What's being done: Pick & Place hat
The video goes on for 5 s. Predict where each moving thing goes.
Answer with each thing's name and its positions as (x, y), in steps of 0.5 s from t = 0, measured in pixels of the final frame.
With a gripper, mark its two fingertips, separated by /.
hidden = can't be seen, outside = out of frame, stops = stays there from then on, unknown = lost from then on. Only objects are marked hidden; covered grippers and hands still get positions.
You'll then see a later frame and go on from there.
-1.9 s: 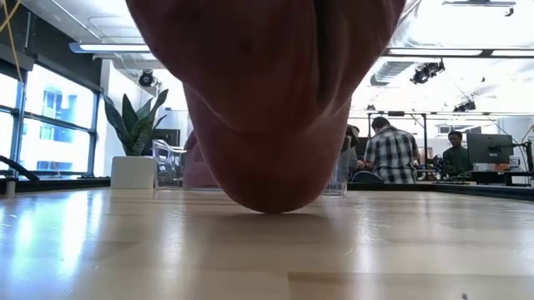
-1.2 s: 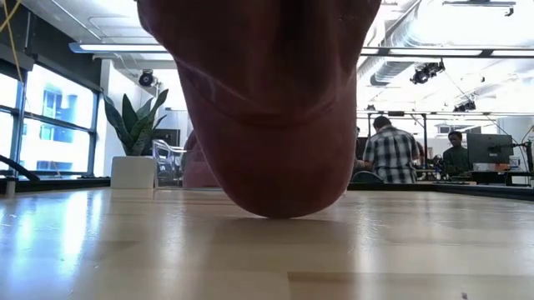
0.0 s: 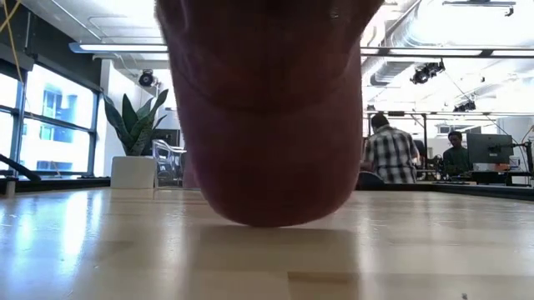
maroon baseball cap: (267, 88) (213, 58) (188, 142) (185, 149) (188, 153) (212, 147) (238, 141) (238, 138) (238, 128) (224, 108) (236, 99)
robot's left gripper: outside outside (158, 58)/(157, 56) (149, 58)/(139, 48) (182, 78)/(137, 26) (140, 11)/outside outside outside outside outside outside
robot's right gripper: outside outside (265, 73)/(264, 74) (275, 78)/(264, 100) (297, 62)/(273, 90) (343, 32)/(338, 40) outside outside/(335, 1) outside outside outside

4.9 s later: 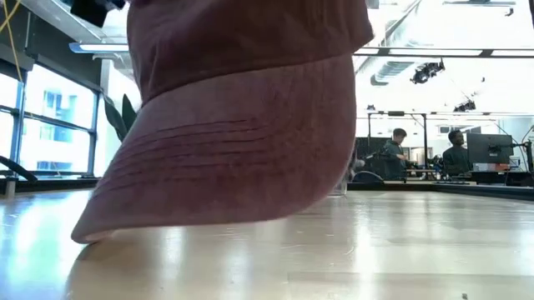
maroon baseball cap: (238, 100) (229, 96) (227, 108) (230, 102) (213, 96) (228, 92) (243, 88) (248, 101) (250, 107) (230, 125) (223, 129)
robot's left gripper: outside (235, 19)/outside outside outside outside outside outside (221, 1)/outside outside outside outside
robot's right gripper: outside outside outside outside outside outside outside outside/(306, 1) (373, 4)/(354, 42) outside/(297, 9) (264, 18)/(242, 51)

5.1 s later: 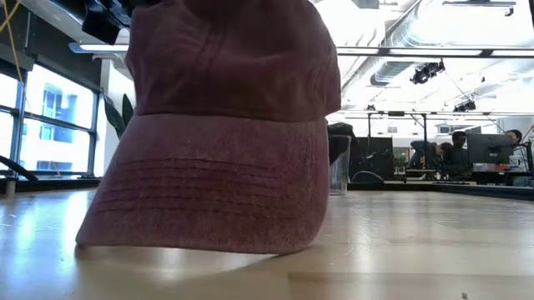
maroon baseball cap: (222, 129) (225, 117) (253, 112) (232, 104) (207, 121) (196, 121) (175, 121) (172, 124) (170, 117) (168, 104) (167, 92)
robot's right gripper: (263, 21)/(245, 49) outside outside outside outside/(277, 1) outside outside (304, 3)/(302, 7) (285, 23)/(284, 24) (284, 22)/(283, 24) (358, 12)/(352, 19)

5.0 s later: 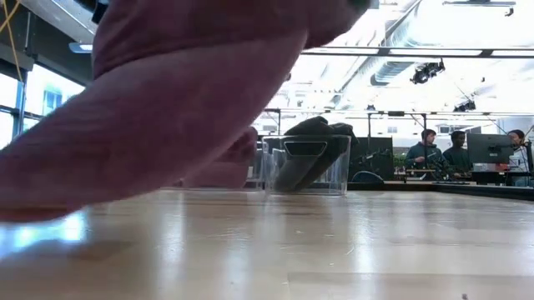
maroon baseball cap: (167, 92) (207, 78) (213, 89) (214, 102) (218, 112) (220, 119) (220, 127) (217, 134) stops
robot's left gripper: outside outside (225, 44)/(225, 44) (226, 65)/(226, 65) (231, 80)/(231, 80) (234, 77)/(234, 77) (233, 93)/(233, 93) (217, 103)/(217, 103) (218, 100)/(216, 94) (209, 98)/(205, 94) (184, 119)/(179, 118)
robot's right gripper: (358, 12)/(352, 19) outside outside outside outside outside outside outside outside outside outside

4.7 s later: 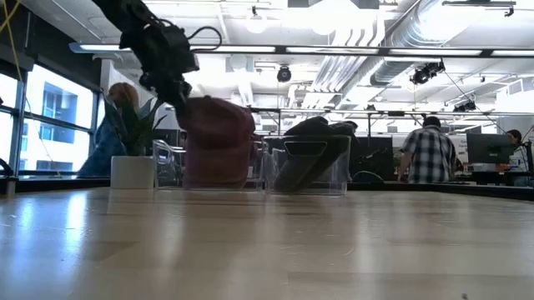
maroon baseball cap: (217, 137) (217, 136) (218, 136) (219, 135) (221, 133) (223, 132) (223, 132) (217, 139) (214, 146) stops
robot's left gripper: (195, 113)/(191, 112) (184, 112)/(182, 112) (191, 120)/(189, 120) (192, 118)/(190, 117) (200, 114)/(198, 114) (199, 115)/(197, 115) (195, 116)/(193, 115) (183, 111)/(179, 108) (190, 107)/(189, 104) (200, 101)/(201, 100) (198, 61)/(199, 58)
robot's right gripper: outside outside (303, 9)/(302, 10) (251, 78)/(251, 78) (242, 108)/(241, 111) (242, 116)/(236, 122) (241, 110)/(240, 111) (226, 111)/(226, 112) (229, 122)/(230, 124) (238, 130)/(242, 132) (265, 102)/(265, 103)

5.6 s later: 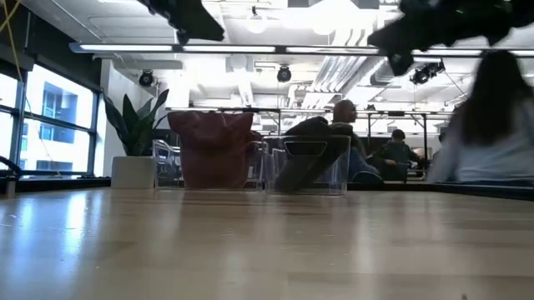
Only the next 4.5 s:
robot's left gripper: (219, 38)/(220, 33) (233, 59)/(233, 53) (229, 71)/(230, 65) (228, 73)/(229, 66) (222, 76)/(223, 70) (184, 78)/(184, 75) (152, 67)/(152, 67) (147, 91)/(147, 91) stops
robot's right gripper: (356, 51)/(356, 52) (396, 58)/(396, 59) (401, 73)/(401, 73) (424, 59)/(424, 59) (415, 85)/(415, 85) (421, 82)/(420, 83) stops

